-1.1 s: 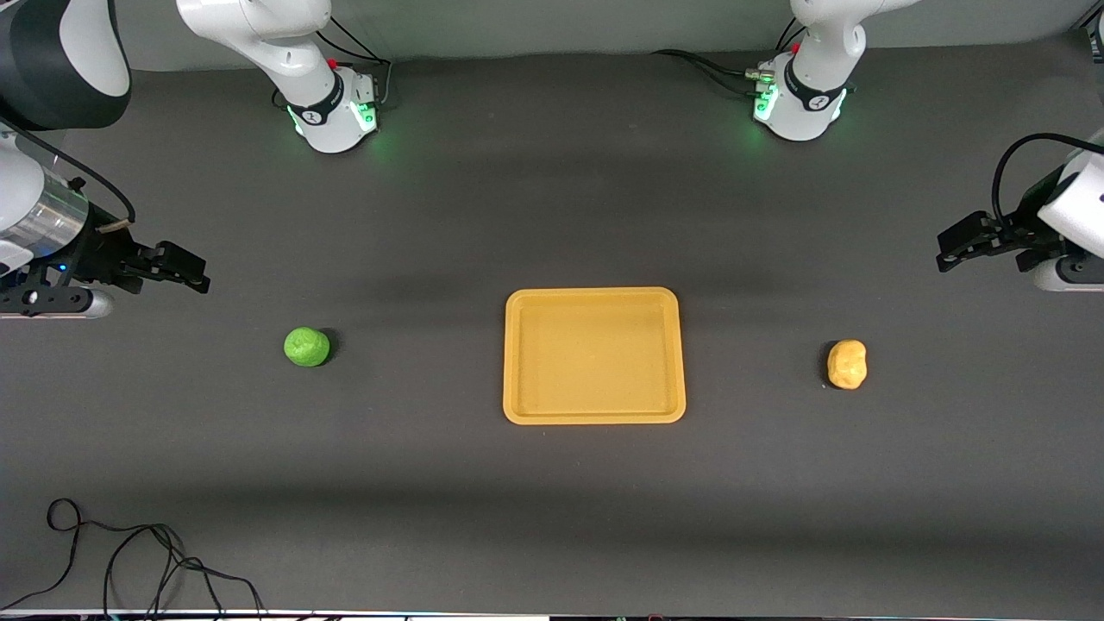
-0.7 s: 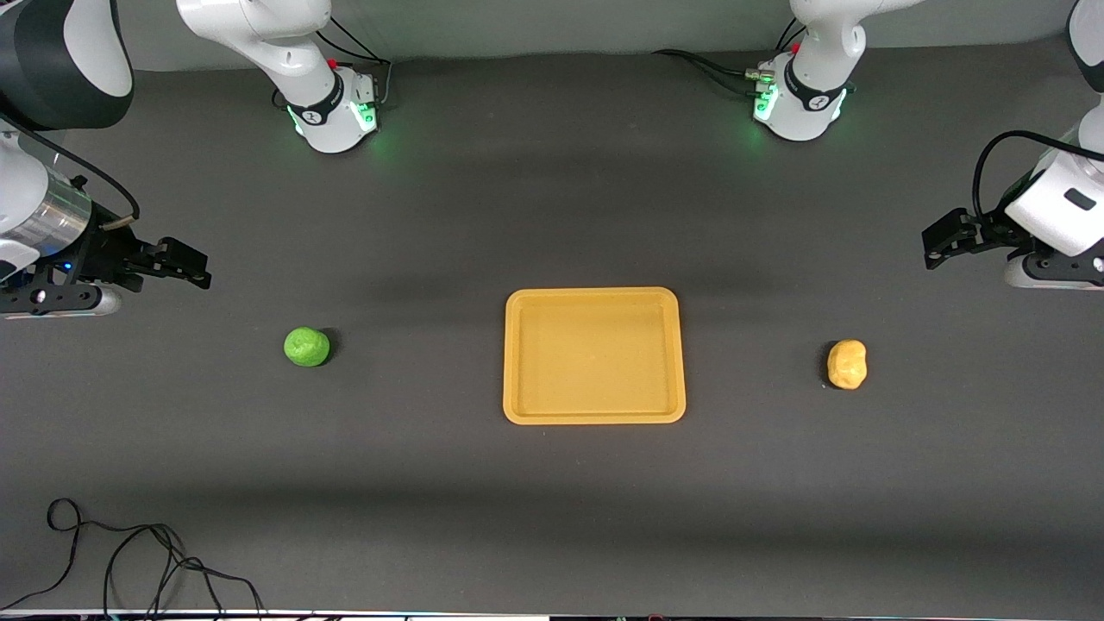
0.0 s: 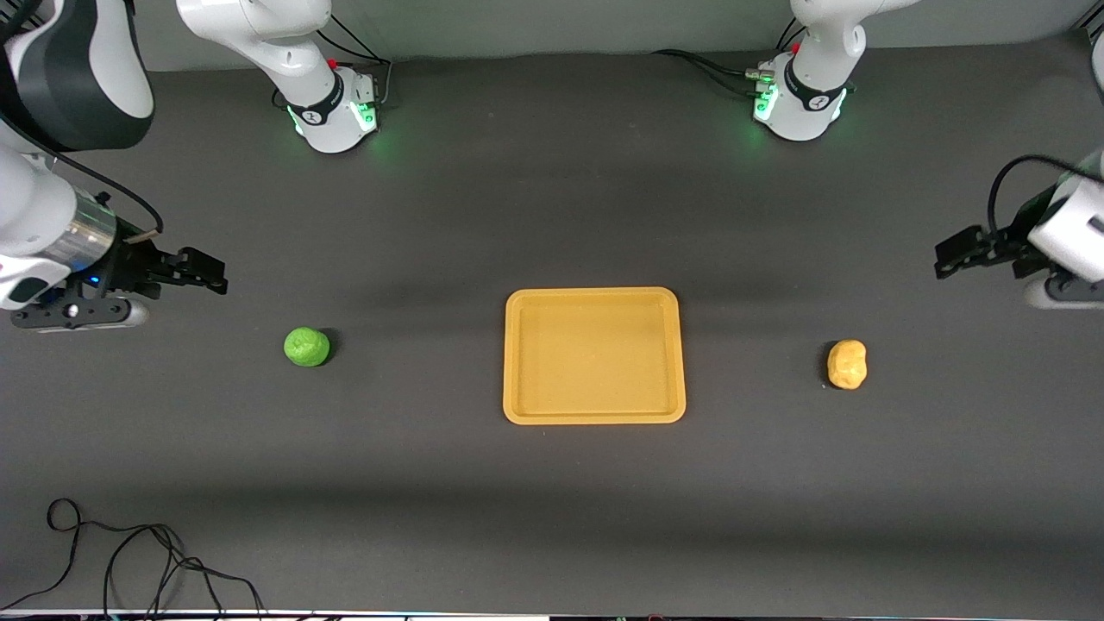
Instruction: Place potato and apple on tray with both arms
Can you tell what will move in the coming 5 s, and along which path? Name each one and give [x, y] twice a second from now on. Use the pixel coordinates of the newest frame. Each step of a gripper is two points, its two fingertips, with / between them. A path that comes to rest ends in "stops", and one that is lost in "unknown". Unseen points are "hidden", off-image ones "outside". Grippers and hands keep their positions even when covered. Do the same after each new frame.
green apple: [307, 347] [307, 347] [307, 347] [307, 347] [307, 347] [306, 348] [318, 353] [365, 361] [412, 369] [452, 377] [518, 364]
yellow potato: [847, 364] [847, 364] [847, 364] [847, 364] [847, 364] [821, 350] [780, 337] [726, 341] [672, 345] [654, 350] [654, 350]
robot's left gripper: [940, 274]/[1012, 273] [882, 351]/[939, 352] [830, 375]/[877, 379] [821, 375]/[867, 379] [827, 375]/[860, 378] [827, 377]/[857, 377] [748, 340]/[783, 335] [653, 333]/[684, 327] [641, 349]/[670, 342] [635, 355]/[681, 344] [711, 350]/[765, 340]
robot's right gripper: [163, 293]/[224, 289] [192, 318]/[250, 311] [218, 344]/[272, 336] [248, 363]/[299, 355] [286, 353]/[330, 346] [277, 353]/[321, 345] [276, 350]/[314, 346] [303, 357]/[344, 355] [367, 371]/[407, 373] [429, 375]/[468, 382] [501, 358]/[537, 373]

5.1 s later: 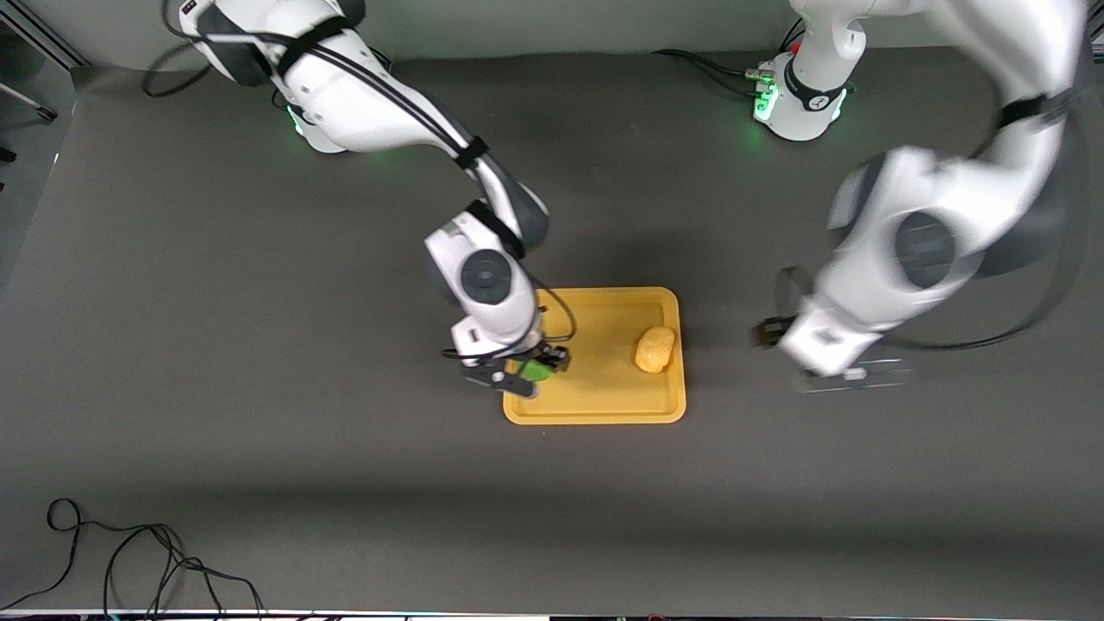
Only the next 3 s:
green apple: [536, 361] [573, 357] stops
robot's left gripper: [765, 343]/[824, 337] [898, 290]/[971, 291] [897, 285]/[971, 286] [900, 278]/[971, 279] [899, 275]/[970, 277] [896, 271]/[967, 273] [894, 267]/[964, 269]
robot's right gripper: [516, 356]/[552, 368] [554, 358]/[590, 366] [552, 352]/[596, 362] [490, 355]/[540, 364] [390, 348]/[447, 361] [241, 299]/[302, 314] [195, 306]/[254, 323]

